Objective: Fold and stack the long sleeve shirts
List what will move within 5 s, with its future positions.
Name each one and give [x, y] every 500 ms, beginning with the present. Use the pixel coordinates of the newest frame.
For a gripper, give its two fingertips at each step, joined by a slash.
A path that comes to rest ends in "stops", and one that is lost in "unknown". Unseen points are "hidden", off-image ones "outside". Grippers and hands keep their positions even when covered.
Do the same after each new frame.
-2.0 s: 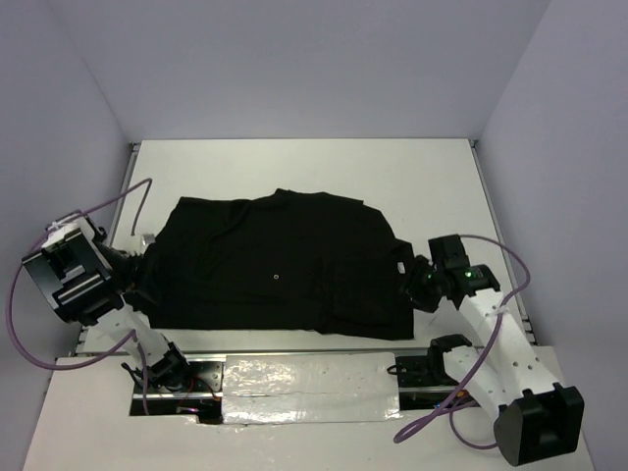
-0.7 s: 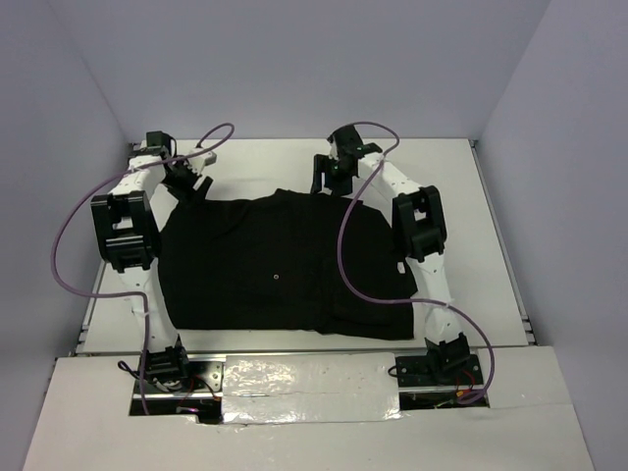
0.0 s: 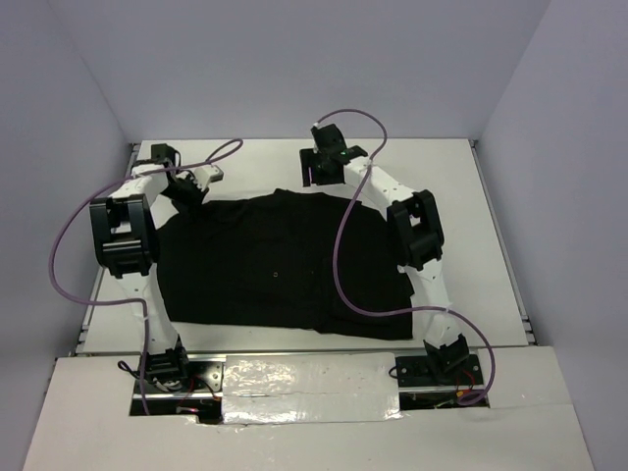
robot's left gripper: [200, 215]/[200, 215] [204, 245]/[204, 245] [206, 251]/[206, 251] [203, 252]/[203, 252] [197, 235]/[197, 235] [194, 220]/[194, 220] [197, 228]/[197, 228] [198, 229]/[198, 229] [198, 229]/[198, 229] [189, 208]/[189, 208] [184, 204]/[184, 204]
robot's right gripper: [304, 185]/[324, 183] [272, 162]/[291, 161] [275, 196]/[282, 196] [290, 190]/[290, 190] [304, 140]/[304, 140] [318, 220]/[320, 221] [332, 213]/[351, 210] [280, 208]/[291, 204] [292, 218]/[292, 218] [331, 145]/[331, 145] [354, 131]/[354, 131]

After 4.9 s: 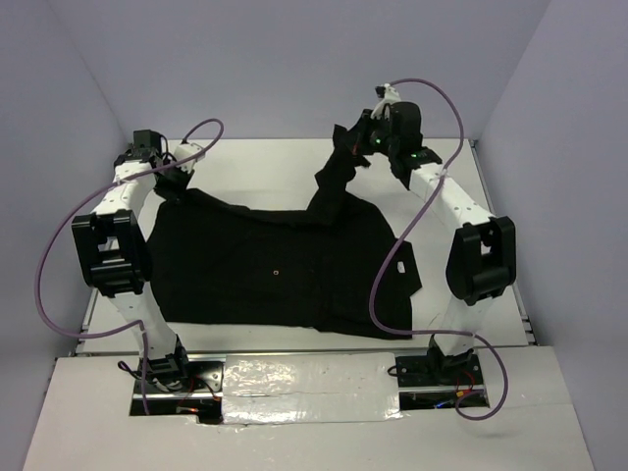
black long sleeve shirt: [279, 262] [281, 266] [282, 272] [282, 276] [282, 277] [282, 277] [282, 277] [282, 277] [282, 276] [282, 276] [280, 265]
robot's left gripper: [184, 200]/[184, 200] [185, 230]/[185, 230] [178, 266]/[184, 280] [182, 273]/[187, 289] [188, 278]/[194, 291] [190, 277]/[195, 286] [190, 277]/[198, 293] [192, 281]/[194, 284] [186, 275]/[190, 281] [185, 274]/[185, 274] [175, 223]/[175, 223]
robot's right gripper: [342, 137]/[342, 137] [370, 156]/[370, 156] [375, 211]/[375, 211] [373, 218]/[373, 218] [372, 222]/[372, 222] [372, 222]/[372, 222] [372, 223]/[372, 223] [372, 225]/[372, 225] [372, 225]/[372, 225] [372, 224]/[372, 224] [374, 150]/[374, 150]

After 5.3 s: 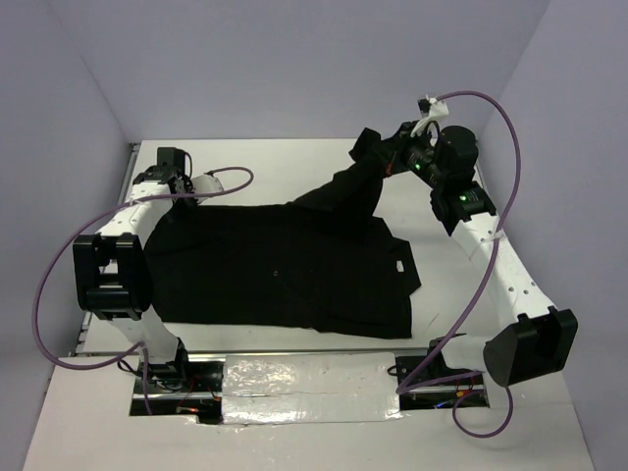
black long sleeve shirt: [280, 259] [280, 258] [281, 261] [280, 275] stops
robot's left gripper: [168, 210]/[168, 210] [169, 197]/[169, 197] [176, 214]/[176, 214] [180, 274]/[181, 277] [173, 260]/[174, 281] [246, 209]/[252, 227] [270, 224]/[276, 241] [271, 226]/[277, 242] [270, 229]/[275, 245] [270, 229]/[275, 244] [294, 227]/[295, 231]
robot's right gripper: [374, 143]/[374, 143] [374, 136]/[374, 136] [381, 154]/[381, 154] [375, 218]/[375, 218] [373, 227]/[373, 227] [375, 294]/[388, 300] [382, 256]/[395, 259] [351, 281]/[365, 274] [348, 290]/[357, 284] [352, 282]/[352, 282] [357, 272]/[357, 272]

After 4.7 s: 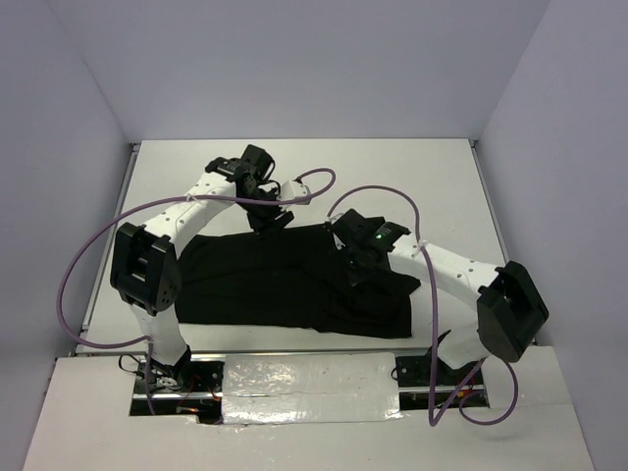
robot's left gripper: [273, 230]/[278, 243] [306, 235]/[307, 239] [329, 259]/[331, 264] [345, 270]/[350, 274] [351, 270]/[358, 274] [350, 272]/[357, 275] [355, 281]/[355, 281] [358, 270]/[358, 270] [358, 266]/[358, 266] stops
robot's right gripper: [352, 279]/[352, 279] [352, 271]/[352, 271] [347, 283]/[349, 283] [349, 283]/[349, 283] [348, 284]/[348, 284] [349, 285]/[349, 285] [347, 287]/[351, 286] [339, 286]/[357, 279] [377, 257]/[395, 258] [379, 255]/[393, 254] [371, 260]/[385, 254]

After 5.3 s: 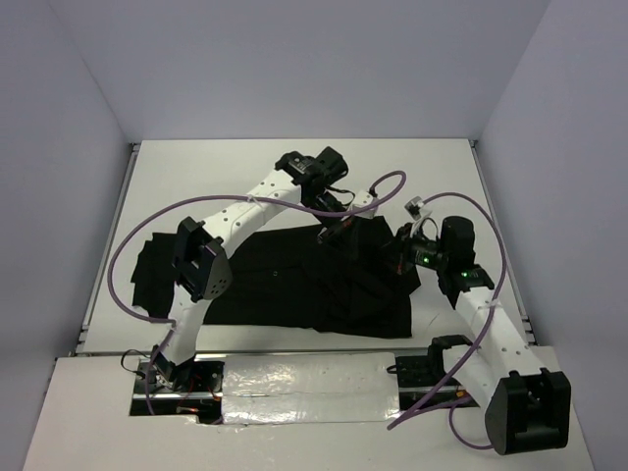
robot's left gripper: [357, 260]/[357, 260] [358, 245]/[358, 245] [360, 252]/[360, 252] [362, 221]/[362, 221] [362, 220]/[362, 220] [351, 209]/[361, 223] [331, 229]/[315, 263] [340, 243]/[330, 274] [339, 262]/[339, 262] [322, 269]/[322, 269] [337, 271]/[337, 271]
robot's right gripper: [371, 252]/[372, 252] [380, 238]/[380, 238] [379, 233]/[406, 217] [350, 252]/[376, 233] [355, 229]/[363, 227] [356, 239]/[356, 239] [342, 259]/[342, 259] [341, 260]/[341, 260] [340, 263]/[345, 254] [363, 245]/[379, 230] [350, 249]/[350, 249]

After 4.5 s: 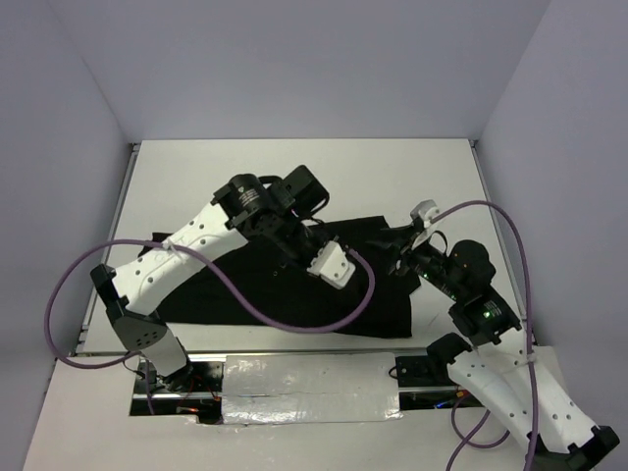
robot's left gripper: [323, 272]/[323, 272] [337, 272]/[337, 272] [346, 269]/[346, 269] [353, 267]/[353, 267] [352, 250]/[352, 250] [347, 242]/[347, 242] [345, 221]/[345, 221] [347, 214]/[347, 214] [340, 212]/[340, 212] [343, 252]/[343, 252] [346, 293]/[347, 301]
robot's right gripper: [366, 240]/[378, 230] [349, 251]/[349, 251] [342, 275]/[342, 275] [337, 290]/[337, 290] [342, 280]/[350, 277] [375, 231]/[393, 222] [384, 237]/[403, 229] [390, 238]/[410, 231] [412, 237]/[435, 235] [412, 237]/[435, 235] [407, 240]/[430, 238]

